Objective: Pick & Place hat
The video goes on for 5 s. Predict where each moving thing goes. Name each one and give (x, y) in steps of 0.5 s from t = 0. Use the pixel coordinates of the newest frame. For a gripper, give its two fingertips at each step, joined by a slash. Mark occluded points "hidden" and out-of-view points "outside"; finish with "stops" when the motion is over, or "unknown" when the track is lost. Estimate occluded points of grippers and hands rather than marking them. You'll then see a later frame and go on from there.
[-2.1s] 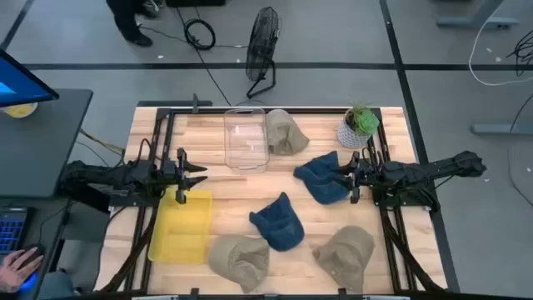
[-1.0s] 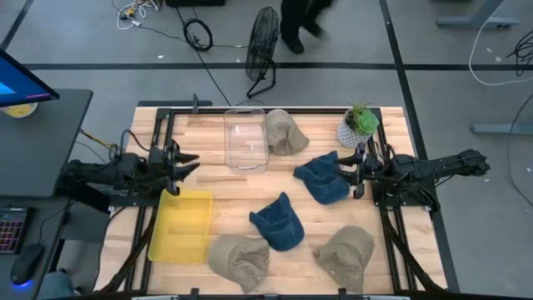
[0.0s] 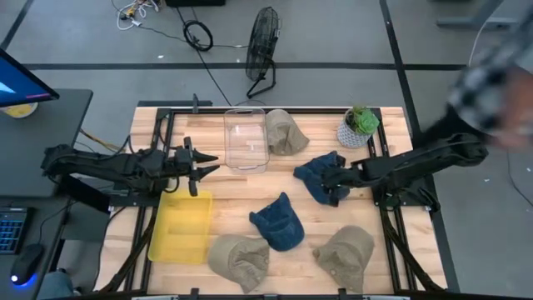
blue cap: (323, 178) (320, 176) (308, 159) (276, 135) (258, 130) (257, 137) (257, 144) stops
blue cap: (279, 224) (279, 224) (279, 224) (279, 224) (279, 224) (279, 224) (279, 224) (279, 224) (279, 224) (278, 224) (276, 194)
khaki cap: (285, 133) (285, 133) (285, 133) (285, 133) (287, 133) (290, 133) (293, 133) stops
clear plastic container: (247, 139) (247, 139) (247, 139) (247, 139) (249, 139) (253, 139) stops
robot's left gripper: (219, 158)/(220, 166) (219, 158)/(220, 166) (219, 159)/(220, 166) (219, 159)/(220, 166) (219, 159)/(220, 166) (219, 159)/(220, 166) (219, 159)/(220, 166) (219, 160)/(220, 167) (231, 174)/(230, 182) (245, 190)/(244, 198) (245, 190)/(244, 198)
robot's right gripper: (319, 185)/(321, 176) (313, 180)/(315, 175) (306, 170)/(306, 170) (272, 124)/(273, 124) (250, 134)/(250, 134) (253, 144)/(254, 144) (253, 147)/(256, 141) (272, 189)/(270, 179) (280, 224)/(276, 213) (283, 230)/(280, 220) (284, 223)/(283, 222)

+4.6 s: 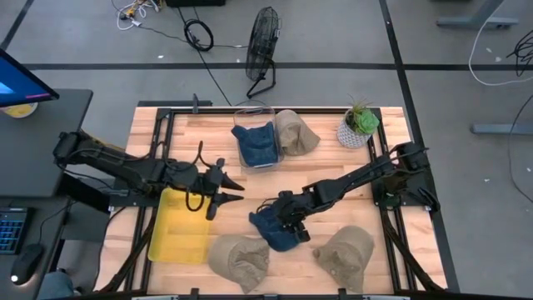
blue cap: (277, 224) (275, 187) (273, 150) (259, 137) (257, 142) stops
khaki cap: (241, 261) (241, 261) (241, 261) (241, 261) (241, 261) (241, 261) (241, 261) (241, 261) (242, 260) (242, 259) (236, 237)
robot's left gripper: (245, 190)/(244, 197) (245, 190)/(244, 198) (245, 189)/(244, 197) (245, 187)/(244, 195) (244, 187)/(244, 195) (244, 187)/(244, 195) (246, 219)/(244, 227) (243, 241)/(244, 249) (245, 244)/(246, 250) (246, 245)/(246, 245) (238, 226)/(238, 226)
robot's right gripper: (283, 230)/(280, 221) (285, 220)/(284, 219) (277, 157)/(277, 156) (260, 143)/(260, 142) (265, 152)/(265, 150) (268, 155)/(268, 146) (267, 171)/(267, 158) (268, 197)/(266, 184) (271, 216)/(268, 203) stops

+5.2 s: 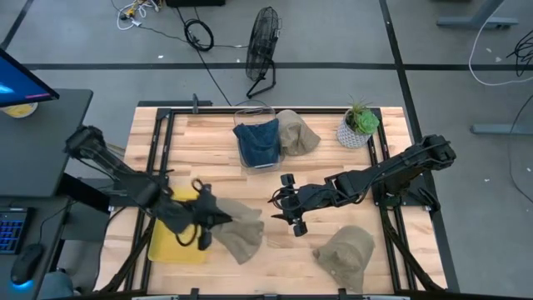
khaki cap: (234, 228) (208, 226) (182, 224) (182, 228) stops
robot's left gripper: (233, 218)/(233, 218) (205, 207)/(205, 207) (180, 213)/(180, 213) (185, 224)/(184, 224) (189, 226)/(188, 227) (187, 227)/(187, 234) (204, 228)/(205, 232) (195, 243)/(195, 243) (201, 239)/(201, 239) (217, 202)/(218, 208) (216, 168)/(218, 178)
robot's right gripper: (272, 216)/(269, 203) (273, 216)/(269, 203) (273, 216)/(269, 203) (273, 216)/(269, 203) (273, 216)/(269, 203) (273, 216)/(269, 203) (273, 216)/(269, 203) (273, 216)/(269, 203) (277, 217)/(274, 204) (295, 175)/(297, 163) (292, 144)/(295, 133)

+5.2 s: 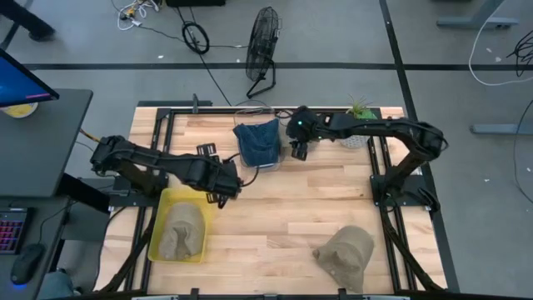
khaki cap: (296, 134) (296, 134) (298, 146) (294, 168) (289, 190) (285, 212) (284, 212) (265, 214) (220, 221) (192, 222) (187, 222)
robot's left gripper: (217, 164)/(219, 174) (218, 162)/(220, 171) (226, 172)/(228, 181) (259, 187)/(261, 197) (275, 205)/(276, 214) (278, 206)/(279, 216) (273, 212)/(273, 220) (260, 216)/(260, 216) (208, 222)/(208, 222) (174, 218)/(174, 218) (166, 218)/(166, 218)
robot's right gripper: (290, 144)/(293, 134) (289, 145)/(292, 139) (300, 152)/(300, 152) (292, 188)/(292, 188) (284, 213)/(284, 212) (278, 214)/(278, 214) (271, 215)/(270, 215) (275, 216)/(274, 210) (274, 217)/(273, 205) (273, 214)/(273, 203) (273, 211)/(272, 200)

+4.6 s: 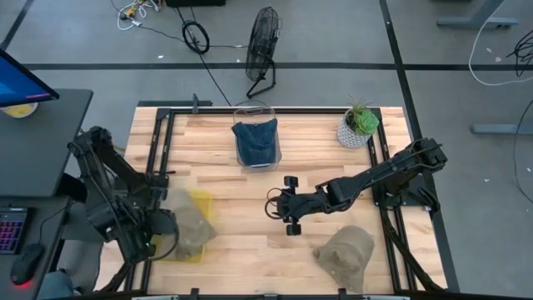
robot's left gripper: (170, 221)/(170, 221) (170, 223)/(170, 224) (178, 223)/(179, 226) (176, 228)/(177, 239) (195, 218)/(196, 225) (187, 230)/(187, 230) (186, 232)/(186, 234) (191, 227)/(193, 236) (226, 211)/(228, 221) (246, 213)/(248, 222) (260, 216)/(261, 225)
robot's right gripper: (273, 212)/(273, 201) (273, 211)/(272, 200) (272, 211)/(272, 200) (272, 211)/(272, 200) (272, 211)/(272, 200) (272, 211)/(272, 200) (273, 212)/(273, 201) (306, 246)/(303, 235) (340, 251)/(342, 240) (340, 255)/(341, 244) (342, 256)/(343, 246)

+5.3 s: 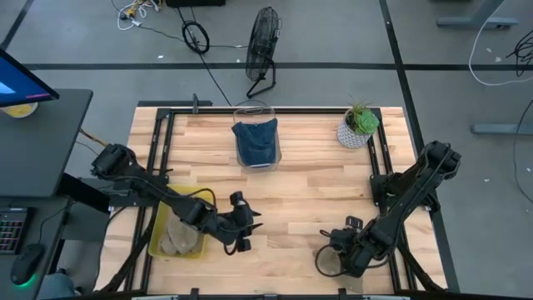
khaki cap: (346, 260) (343, 261) (314, 240) (296, 228) (290, 225) (285, 230) (260, 212) (215, 205) (189, 219) (186, 221) (184, 223)
robot's left gripper: (261, 215)/(263, 223) (261, 215)/(263, 223) (276, 220)/(277, 228) (282, 212)/(283, 220) (281, 216)/(281, 224) (278, 219)/(278, 220) (253, 206)/(253, 206) (208, 196)/(208, 196) (182, 207)/(182, 207) (178, 214)/(178, 214) (172, 211)/(173, 211)
robot's right gripper: (340, 254)/(341, 244) (337, 250)/(337, 242) (304, 232)/(304, 231) (286, 218)/(286, 218) (279, 219)/(279, 219) (282, 222)/(281, 219) (288, 230)/(288, 220) (289, 229)/(289, 220) (289, 227)/(289, 218) stops

